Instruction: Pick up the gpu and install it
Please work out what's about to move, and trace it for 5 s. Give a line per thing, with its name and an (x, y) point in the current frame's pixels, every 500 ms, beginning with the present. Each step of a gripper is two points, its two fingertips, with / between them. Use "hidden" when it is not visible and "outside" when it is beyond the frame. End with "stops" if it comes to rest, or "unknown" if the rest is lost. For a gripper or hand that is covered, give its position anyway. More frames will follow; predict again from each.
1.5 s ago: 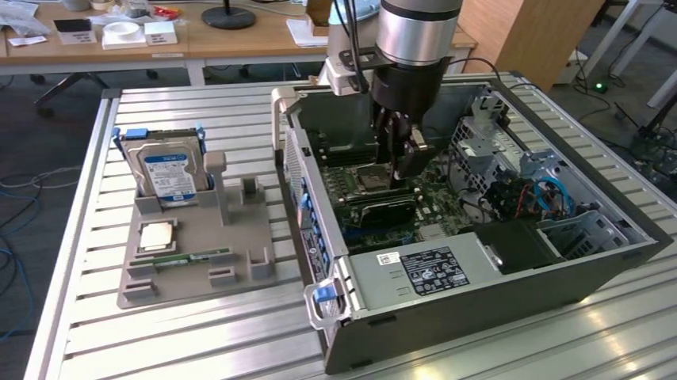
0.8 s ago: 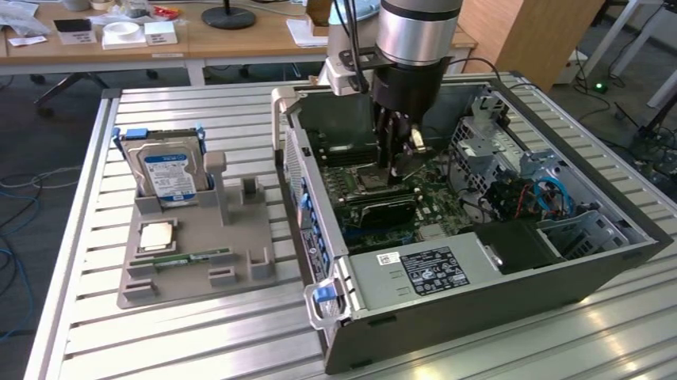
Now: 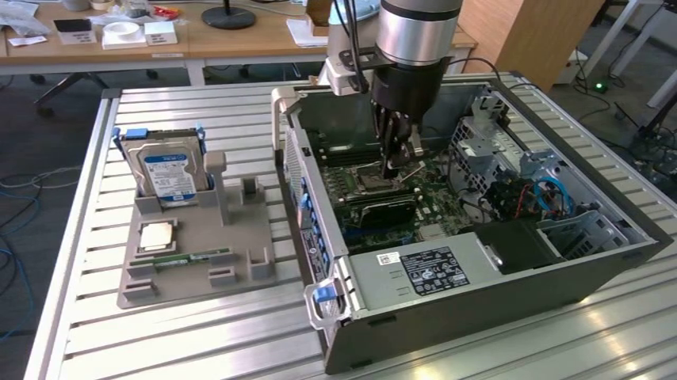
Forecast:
gripper: (386, 174)/(389, 179) (387, 177)/(388, 177) (387, 177)/(388, 177) (386, 180)/(387, 180) (385, 184)/(385, 184) (384, 187)/(384, 188) (384, 188)/(384, 188) (383, 191)/(384, 191) stops

